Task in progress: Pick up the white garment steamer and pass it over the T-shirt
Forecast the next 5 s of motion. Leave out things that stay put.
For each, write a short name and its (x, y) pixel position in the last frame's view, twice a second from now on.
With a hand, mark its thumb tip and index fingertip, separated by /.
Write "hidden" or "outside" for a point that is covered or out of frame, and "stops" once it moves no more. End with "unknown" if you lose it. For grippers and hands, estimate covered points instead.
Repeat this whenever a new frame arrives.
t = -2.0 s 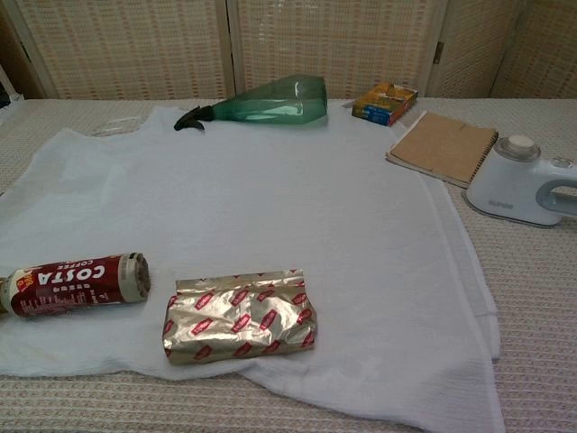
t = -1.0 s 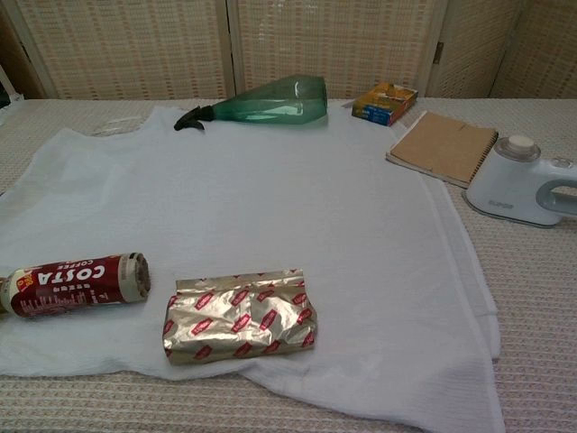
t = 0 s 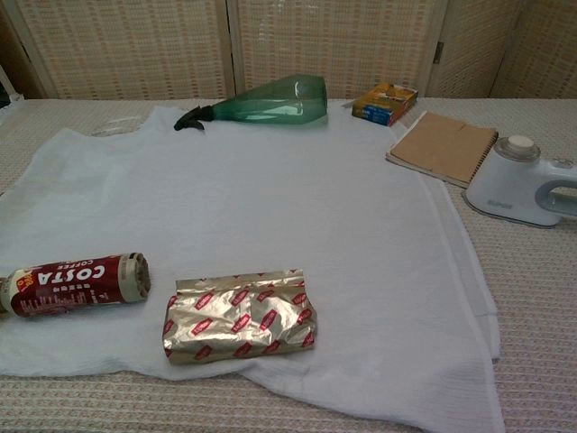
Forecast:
white garment steamer: (528, 185) (528, 185) (528, 186) (516, 178) (464, 162) (386, 176) (358, 197) (386, 193) (395, 171) (360, 183) (374, 184)
left robot hand: outside outside outside outside (78, 179)/(117, 146) (142, 219)/(170, 190) (162, 239)/(188, 210) (162, 244)/(189, 214) (163, 243)/(191, 213) (170, 242)/(197, 212) (172, 242)/(198, 214)
right robot hand: outside outside (559, 191)/(559, 160) (547, 181)/(540, 146) (488, 164)/(481, 129) (400, 176)/(393, 143) (369, 194)/(360, 161) (396, 195)/(388, 161) (405, 173)/(398, 140) (369, 181)/(360, 149) (383, 184)/(375, 153)

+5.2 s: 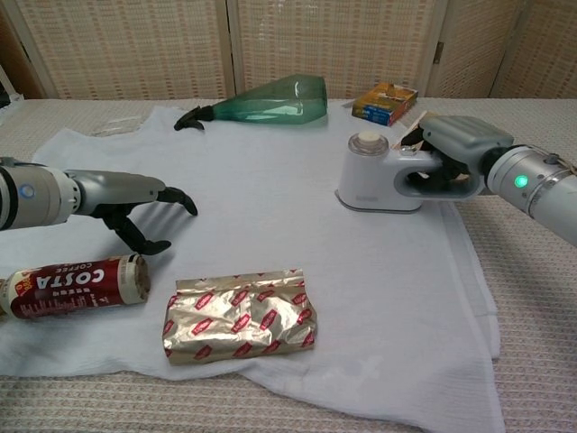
white garment steamer: (399, 175) (372, 186) (343, 197) (377, 181) (387, 175) (316, 210) (352, 233) (399, 222) (397, 203) (404, 233) (472, 258)
left robot hand: (170, 243)/(197, 215) (169, 244)/(195, 216) (167, 245)/(193, 216) (166, 243)/(192, 214) (165, 242)/(192, 212) (166, 242)/(192, 212) (167, 243)/(194, 213) (168, 241)/(195, 210) (165, 240)/(192, 210) (163, 240)/(190, 210) (162, 231)/(189, 199)
right robot hand: (408, 177)/(401, 147) (381, 185)/(372, 154) (352, 196)/(343, 163) (386, 183)/(378, 150) (395, 176)/(388, 144) (326, 211)/(317, 177) (364, 235)/(352, 200) (412, 225)/(399, 188) (409, 205)/(398, 170) (418, 235)/(405, 198) (495, 262)/(477, 221)

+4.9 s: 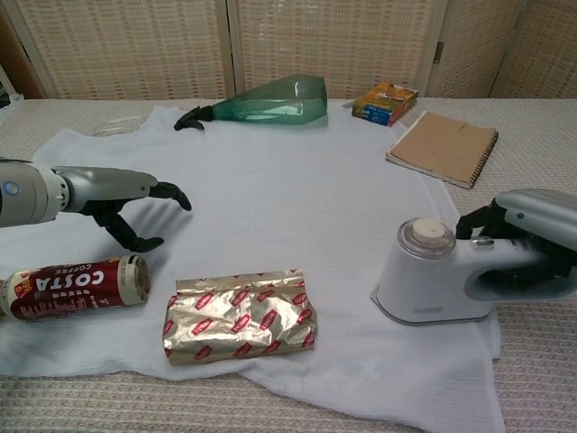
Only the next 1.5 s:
white garment steamer: (460, 274) (523, 194) (552, 199) (554, 206)
left robot hand: (163, 240)/(190, 209) (160, 195)/(185, 159) (93, 161)/(115, 118) outside
right robot hand: (481, 278)/(461, 236) (553, 197)/(541, 160) (575, 194)/(567, 149) outside

